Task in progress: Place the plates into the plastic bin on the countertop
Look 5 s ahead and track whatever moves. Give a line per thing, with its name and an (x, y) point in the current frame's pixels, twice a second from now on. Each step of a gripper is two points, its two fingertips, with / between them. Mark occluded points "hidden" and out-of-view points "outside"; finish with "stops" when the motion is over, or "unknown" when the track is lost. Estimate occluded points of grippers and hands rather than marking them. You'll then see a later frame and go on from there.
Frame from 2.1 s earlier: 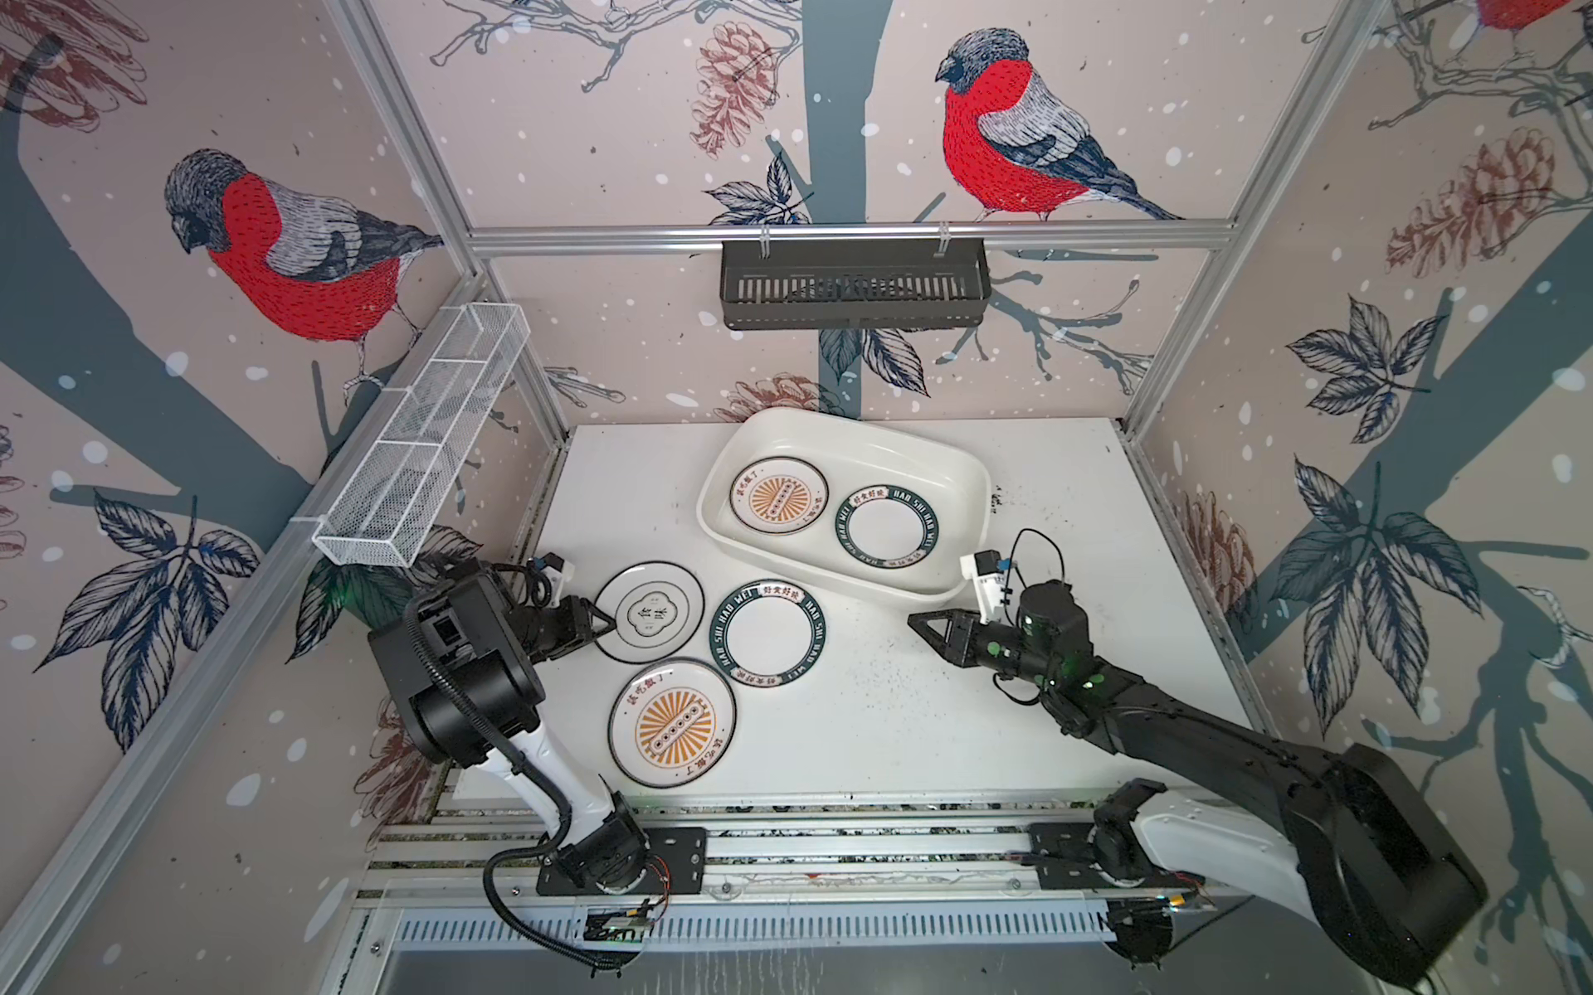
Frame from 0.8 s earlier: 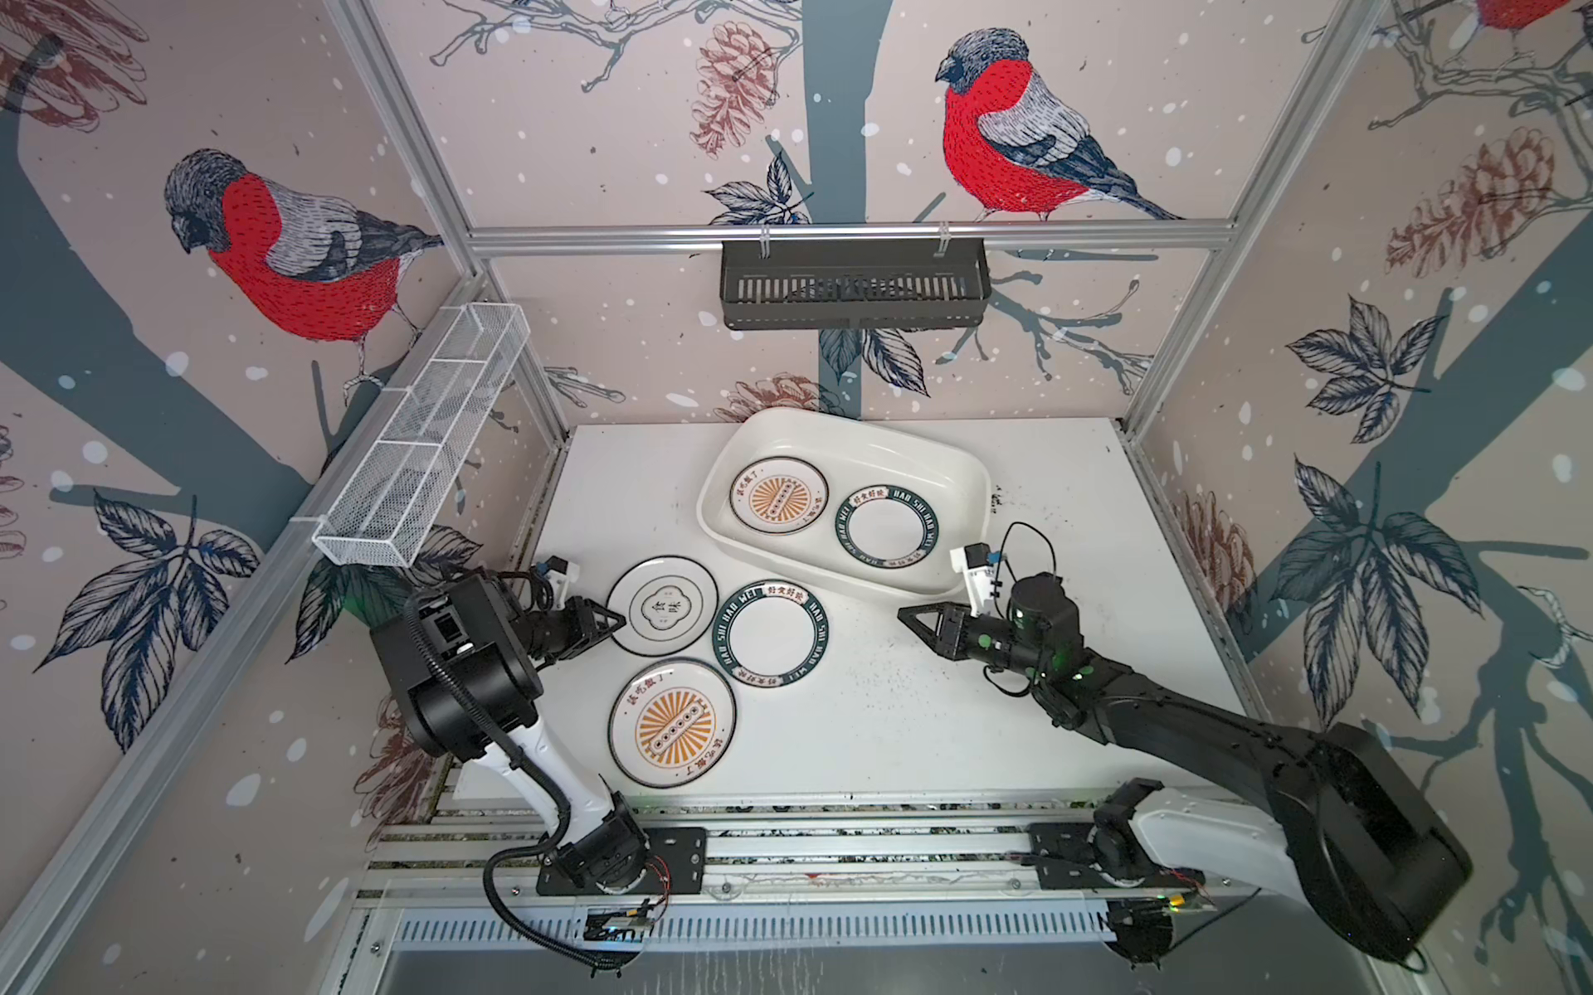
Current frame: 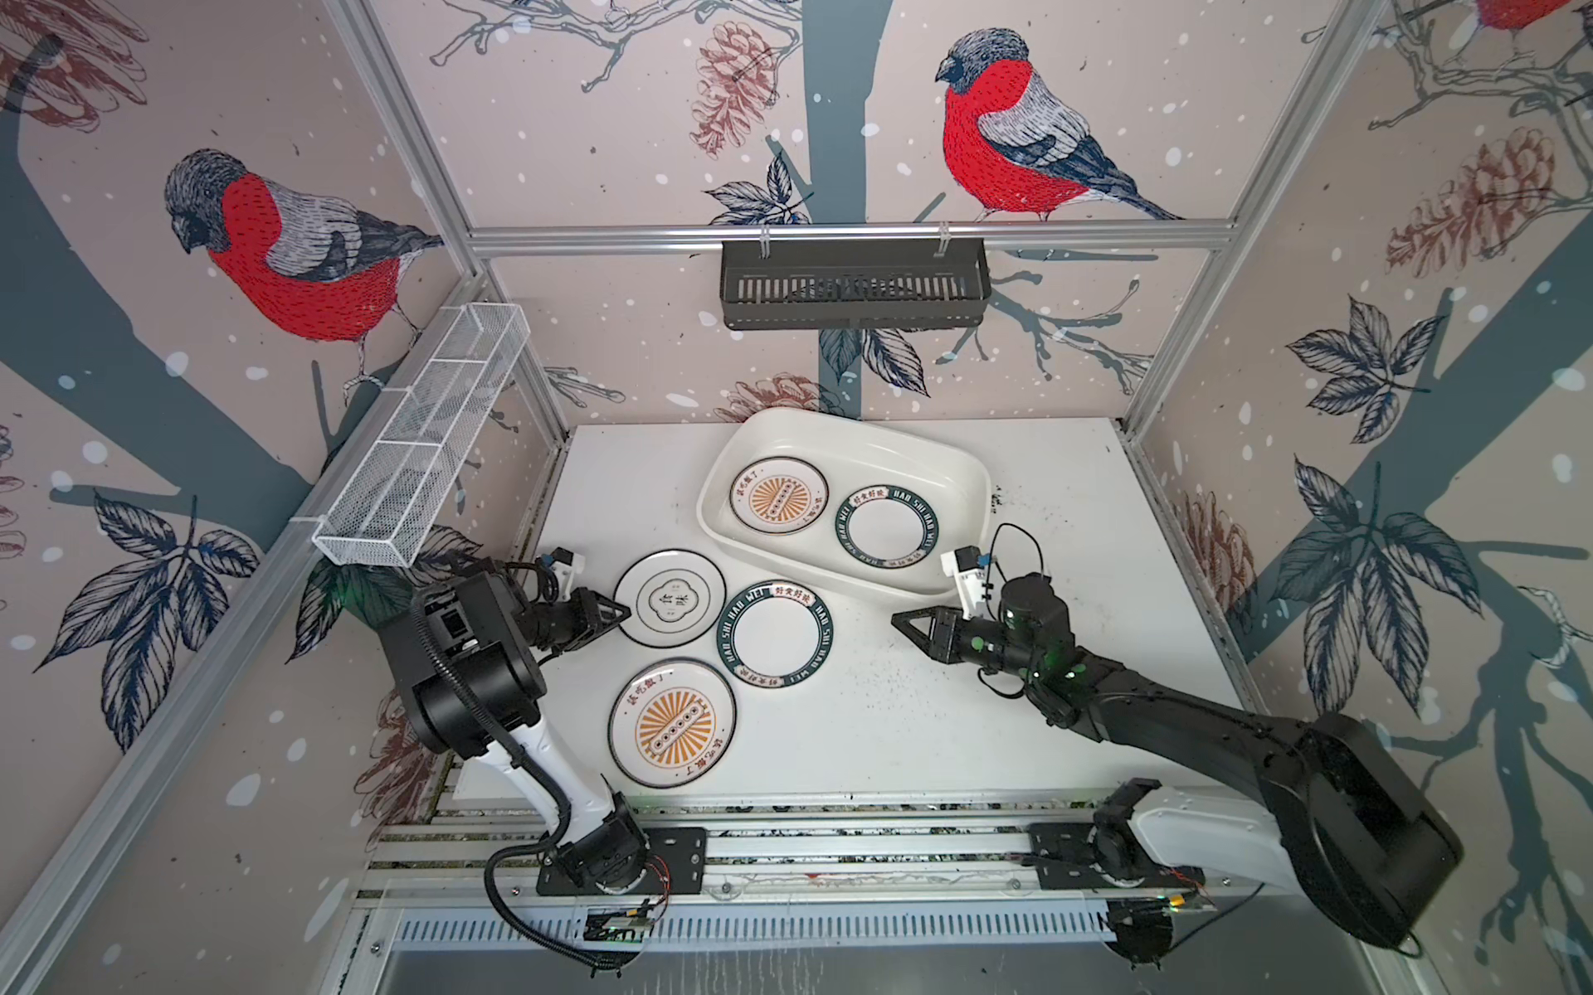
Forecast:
white plate with thin black rings: (670, 597) (680, 590) (681, 588) (682, 587) (682, 587) (670, 577) (657, 577) (665, 574) (668, 559) (662, 534) (683, 498)
robot's left gripper: (621, 619)/(630, 613) (632, 616)/(641, 609) (638, 609)/(647, 601) (642, 602)/(646, 599) (641, 599)/(643, 598) (625, 585)/(627, 584) (611, 581)/(613, 580) (620, 579)/(622, 578) (614, 557)/(617, 557) (615, 532)/(618, 531) (611, 496)/(615, 496)
robot's right gripper: (891, 618)/(897, 618) (889, 617)/(894, 618) (888, 620)/(893, 620) (885, 617)/(890, 617) (883, 617)/(889, 617) (883, 618)/(888, 619) (881, 617)/(886, 617) (880, 617)/(885, 617) (879, 612)/(884, 612) (874, 606)/(879, 606) (858, 583)/(864, 582)

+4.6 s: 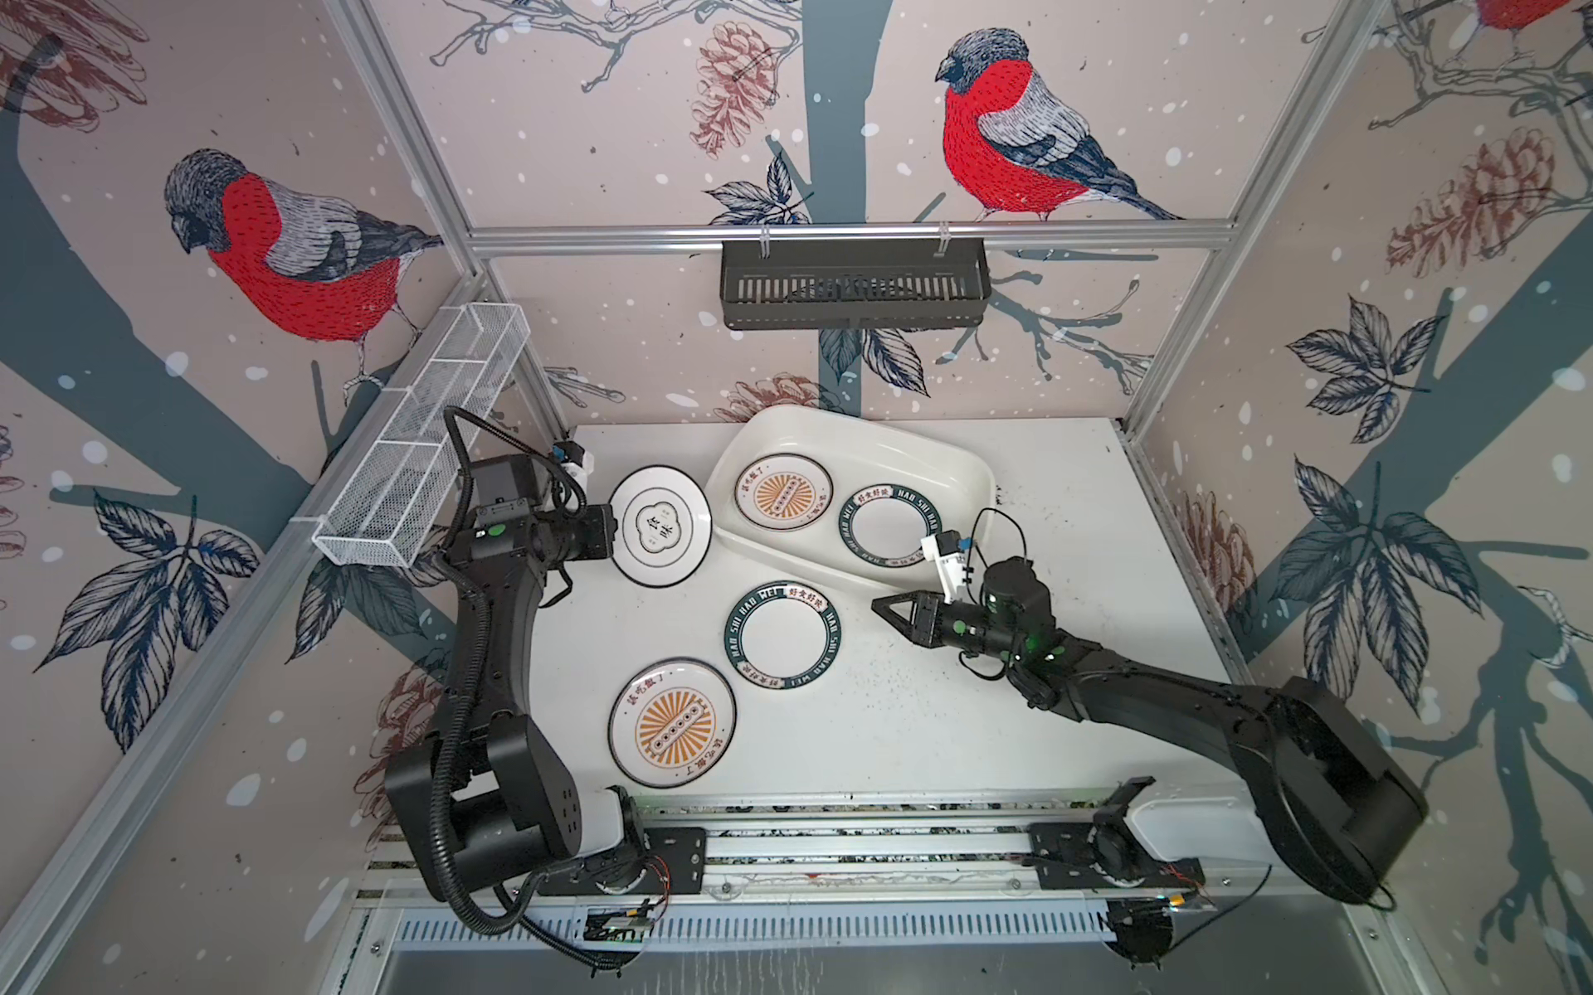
white plate with thin black rings: (657, 525) (690, 491) (737, 464) (767, 465) (786, 470) (793, 475) (831, 461) (879, 474) (891, 493) (897, 503) (902, 510)
robot's left gripper: (611, 524)/(614, 524) (617, 487)/(620, 487) (684, 459)/(687, 459) (719, 458)/(721, 458) (733, 463)/(735, 464) (740, 468)/(742, 468) (723, 460)/(749, 463) stops
robot's right gripper: (872, 604)/(877, 604) (854, 576)/(861, 575) (842, 536)/(851, 535) (842, 509)/(852, 508) (833, 496)/(840, 496) (834, 491)/(834, 492) (860, 483)/(861, 484) (914, 483)/(915, 484) (923, 499)/(924, 500) (929, 504)/(930, 505) (934, 512)/(936, 513)

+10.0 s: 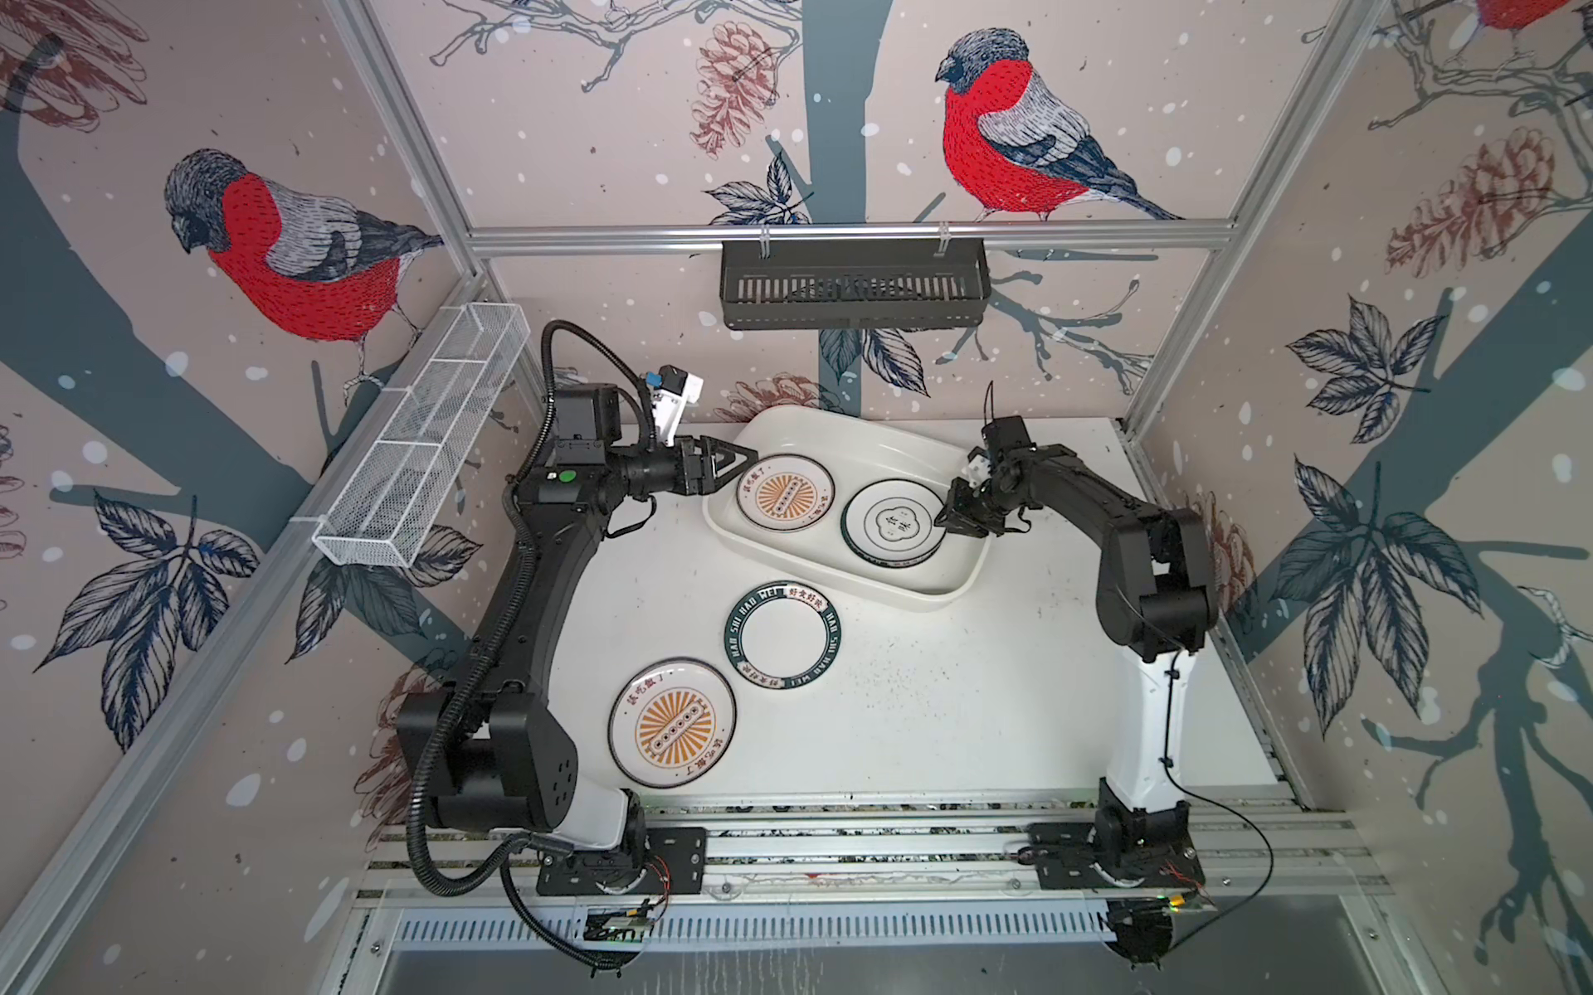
robot's left gripper: (735, 454)/(756, 456) (735, 454)/(756, 456) (708, 478)/(741, 490) (657, 566)/(689, 584) (654, 623)/(683, 652) (653, 580)/(688, 607) (662, 564)/(697, 590) stops
robot's right gripper: (935, 520)/(946, 526) (934, 518)/(945, 524) (912, 458)/(923, 462) (835, 598)/(845, 594) (775, 709)/(787, 706) (742, 719)/(756, 721) (727, 717)/(740, 720) (719, 709)/(729, 712) stops

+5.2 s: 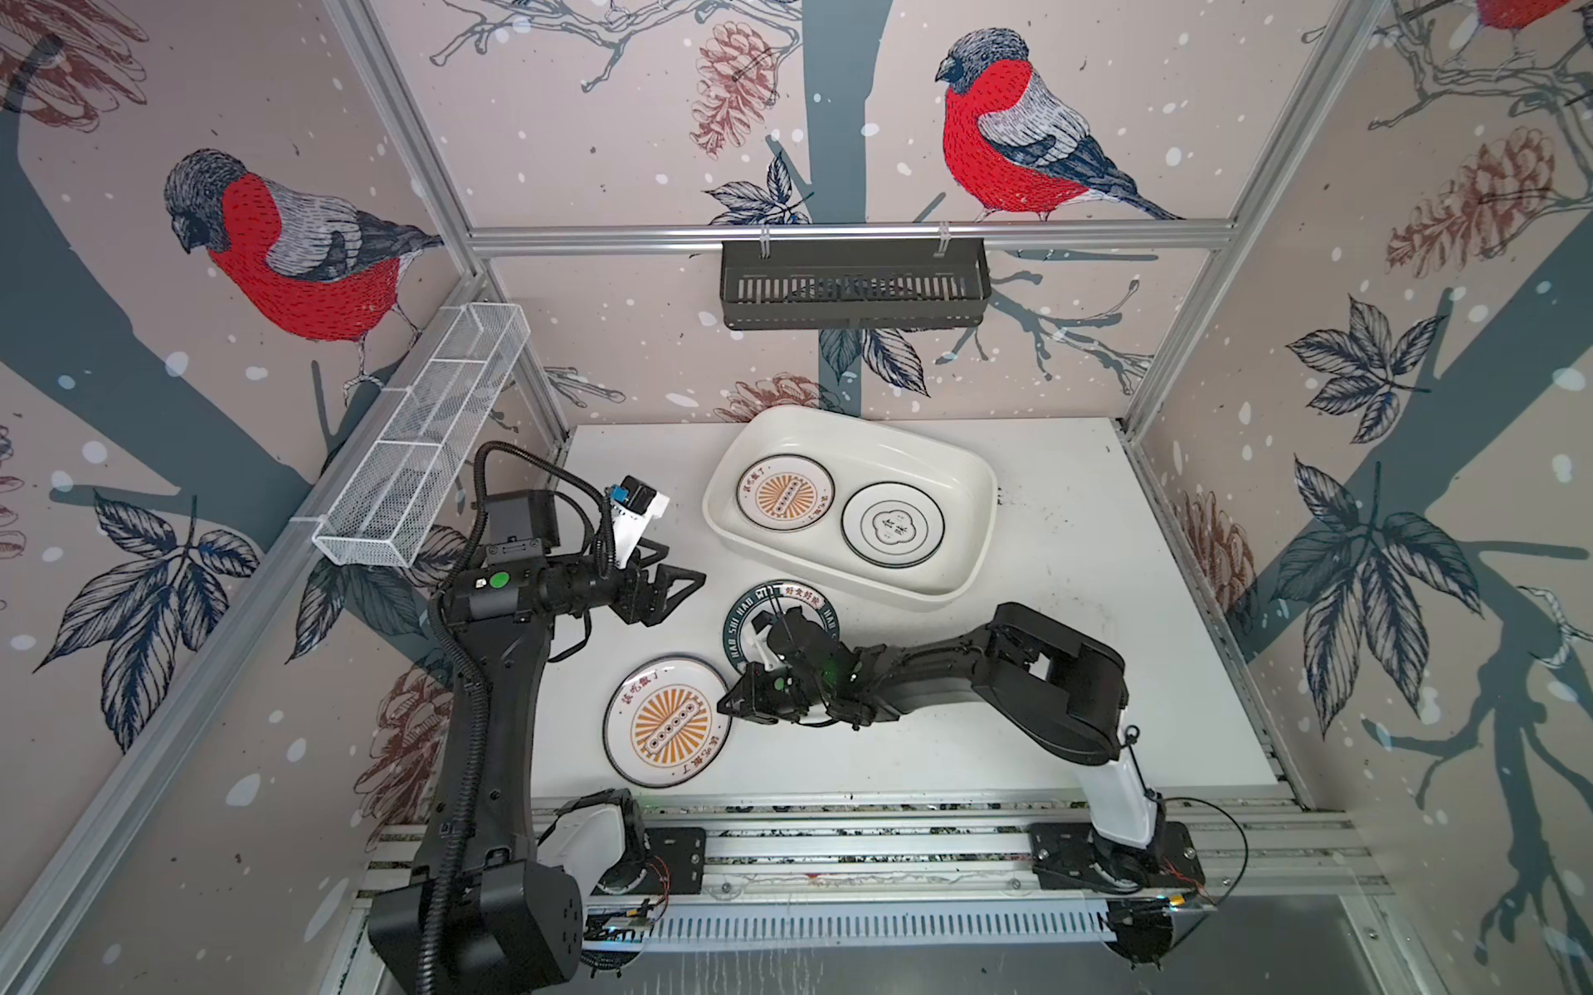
orange sunburst plate: (667, 719) (662, 694) (677, 639) (746, 558) (853, 504) (895, 504) (908, 513) (908, 516) (906, 518) (900, 520) (894, 522)
robot's left gripper: (668, 551)/(702, 578) (658, 510)/(696, 536) (652, 478)/(692, 505) (651, 472)/(691, 495) (692, 494)/(726, 518) stops
robot's right gripper: (717, 705)/(718, 705) (715, 677)/(716, 678) (728, 625)/(729, 626) (791, 553)/(792, 554) (906, 501)/(907, 502) (944, 500)/(945, 501) (948, 511)/(949, 512) stops

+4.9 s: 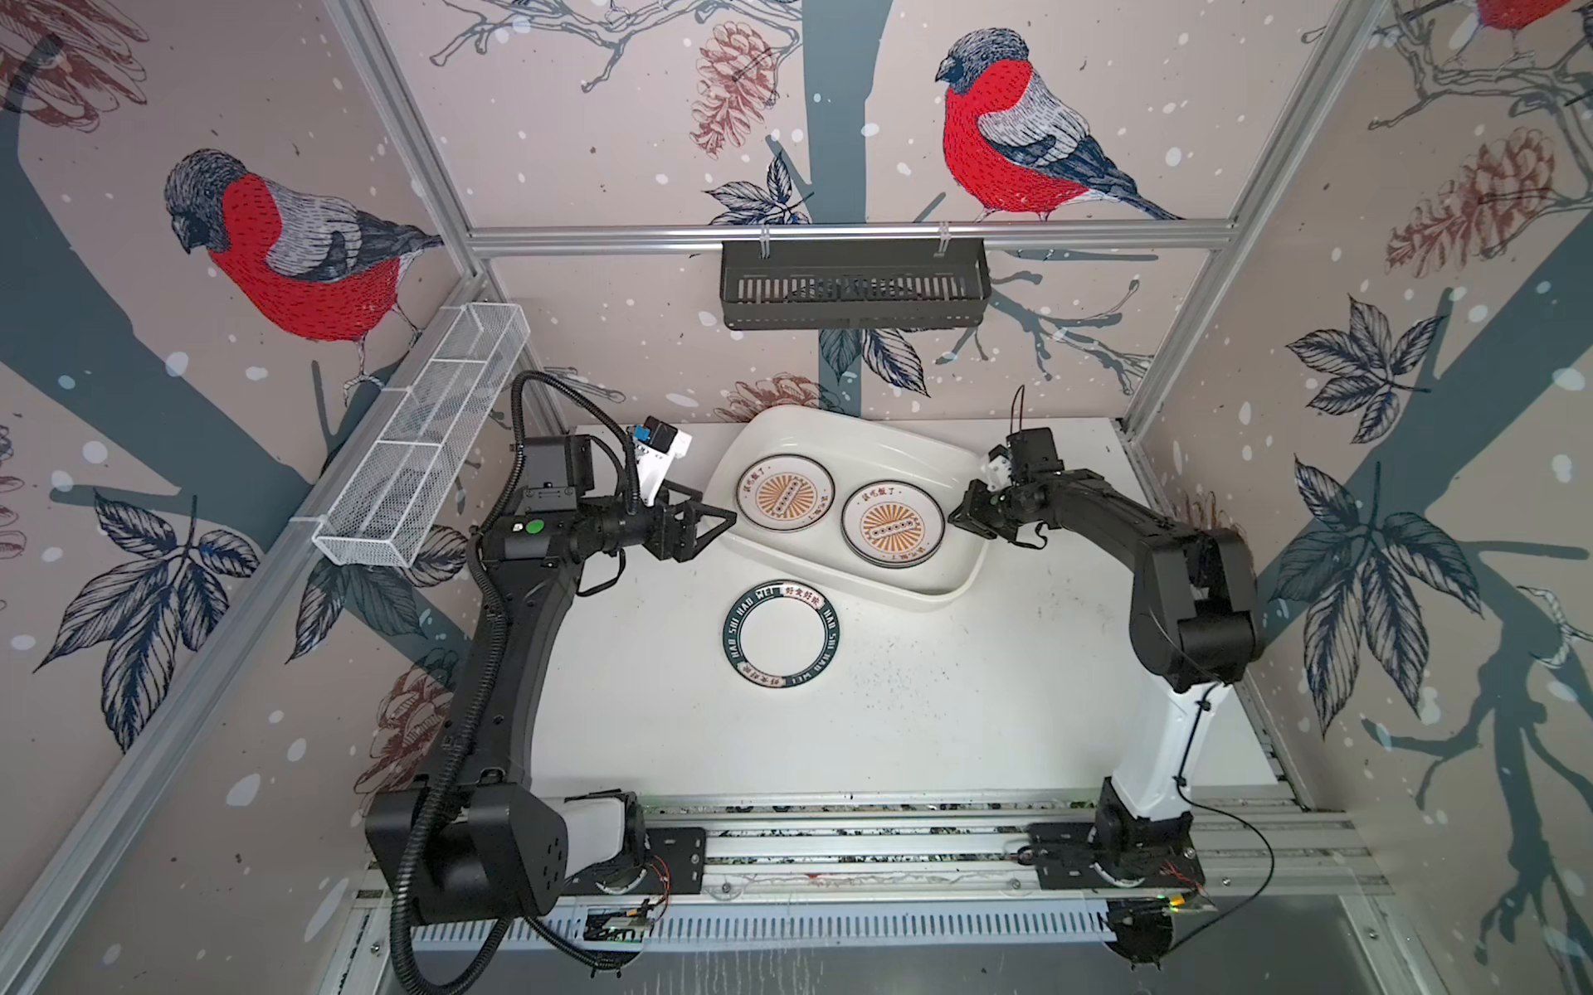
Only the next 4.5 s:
robot's left gripper: (702, 496)/(734, 517) (692, 525)/(730, 532) (670, 577)/(702, 563) (691, 619)/(717, 605) (710, 628)/(733, 619) (731, 634)/(750, 628) (738, 638)/(748, 634) (740, 641)/(745, 639) (735, 639)/(737, 638) (726, 622)/(728, 621)
robot's right gripper: (950, 515)/(955, 518) (955, 489)/(960, 492) (966, 504)/(972, 507) (966, 545)/(973, 548) (966, 554)/(972, 557) stops

